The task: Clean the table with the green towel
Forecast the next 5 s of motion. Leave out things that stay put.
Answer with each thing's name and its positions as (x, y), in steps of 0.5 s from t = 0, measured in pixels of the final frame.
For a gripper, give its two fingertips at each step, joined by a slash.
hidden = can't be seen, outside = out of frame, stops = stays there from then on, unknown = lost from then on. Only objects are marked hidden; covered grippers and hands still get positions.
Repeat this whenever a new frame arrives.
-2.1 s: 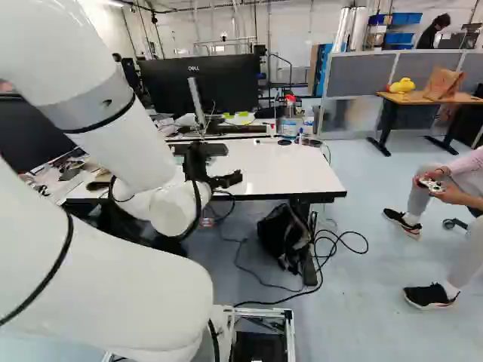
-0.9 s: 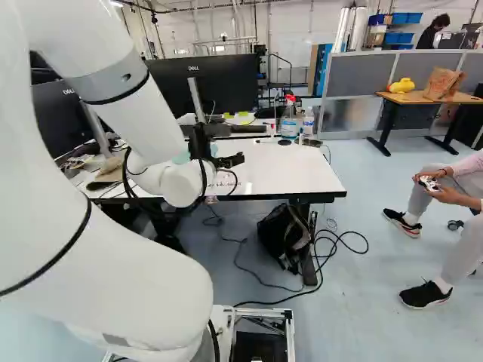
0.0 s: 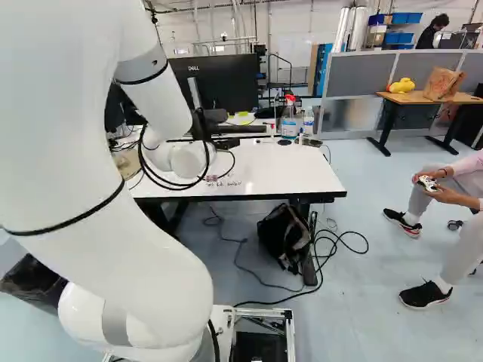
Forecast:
green towel: (196, 155) (196, 155) (196, 155) (196, 155) (196, 155) (196, 155) (196, 155) (198, 155) (198, 152) (198, 146) (196, 143)
robot's right gripper: (207, 142)/(237, 141) (206, 138)/(234, 136) (205, 135)/(232, 134) (202, 138)/(228, 136) (199, 145)/(223, 143) (194, 152)/(218, 150) (196, 155)/(217, 153) (205, 154)/(209, 154) (204, 148)/(208, 148) (203, 142)/(206, 142) (201, 137)/(205, 137)

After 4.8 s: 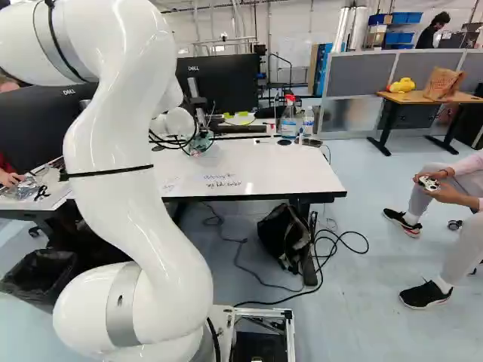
green towel: (198, 143) (193, 143) (181, 147) (173, 152) (169, 157) (165, 164) (162, 170) (162, 175) (162, 180) (161, 186) (160, 192)
robot's right gripper: (202, 138)/(206, 138) (195, 139)/(199, 138) (186, 142)/(190, 142) (178, 147)/(182, 146) (173, 152)/(178, 151) (168, 157)/(173, 156) (165, 162)/(170, 161) (165, 165)/(170, 164) (167, 173)/(172, 172) (169, 181)/(174, 180) (171, 189)/(176, 188)

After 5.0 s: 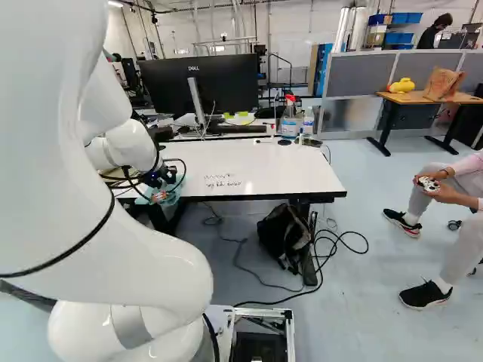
green towel: (160, 192) (163, 194) (171, 191) (180, 184) (184, 178) (179, 175) (169, 177) (166, 182) (165, 186) (164, 191) (171, 183)
robot's right gripper: (171, 189)/(176, 188) (172, 194)/(177, 193) (182, 190)/(187, 189) (190, 183)/(194, 182) (193, 176)/(198, 176) (189, 173)/(193, 173) (177, 176)/(181, 175) (167, 182)/(171, 181) (164, 188)/(169, 187) (175, 188)/(179, 187) (182, 181)/(186, 180)

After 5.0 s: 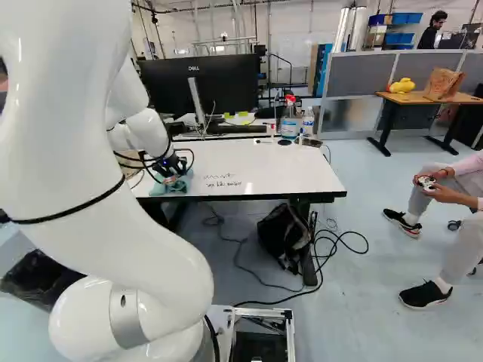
green towel: (171, 183) (175, 177) (172, 175) (167, 175) (161, 181) (157, 187) (154, 186) (145, 185) (136, 184) (129, 184) (130, 184)
robot's right gripper: (182, 181)/(186, 180) (186, 175)/(190, 174) (184, 170)/(188, 169) (176, 174)/(180, 173) (171, 180)/(176, 179) (167, 187)/(172, 186) (164, 182)/(168, 181) (152, 178)/(156, 176) (138, 181)/(143, 179) (132, 183)/(137, 182) (131, 182)/(136, 180)

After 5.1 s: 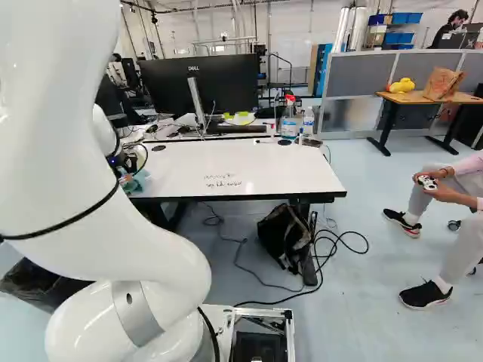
green towel: (131, 184) (136, 182) (147, 179) (160, 177) (175, 174) (189, 171) (203, 168) (212, 169) (215, 174) (216, 178) (215, 182)
robot's right gripper: (132, 180)/(138, 178) (140, 173)/(146, 171) (152, 172)/(158, 170) (165, 171)/(170, 170) (179, 169)/(184, 168) (193, 166)/(198, 166) (207, 164)/(212, 163) (220, 163)/(225, 163) (220, 169)/(225, 169) (219, 176)/(224, 176) (217, 182)/(222, 182)

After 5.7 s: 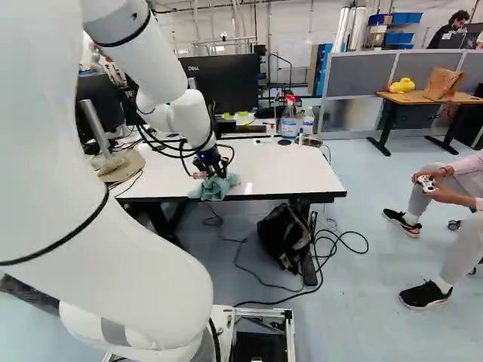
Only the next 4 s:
green towel: (214, 187) (220, 186) (226, 186) (231, 180) (237, 174) (233, 170) (226, 170) (217, 175) (209, 179)
robot's right gripper: (221, 186)/(225, 186) (223, 188)/(228, 188) (234, 186)/(239, 187) (244, 181)/(248, 182) (246, 174)/(250, 175) (242, 169)/(246, 169) (232, 170)/(236, 170) (223, 175)/(227, 175) (215, 181)/(220, 181)

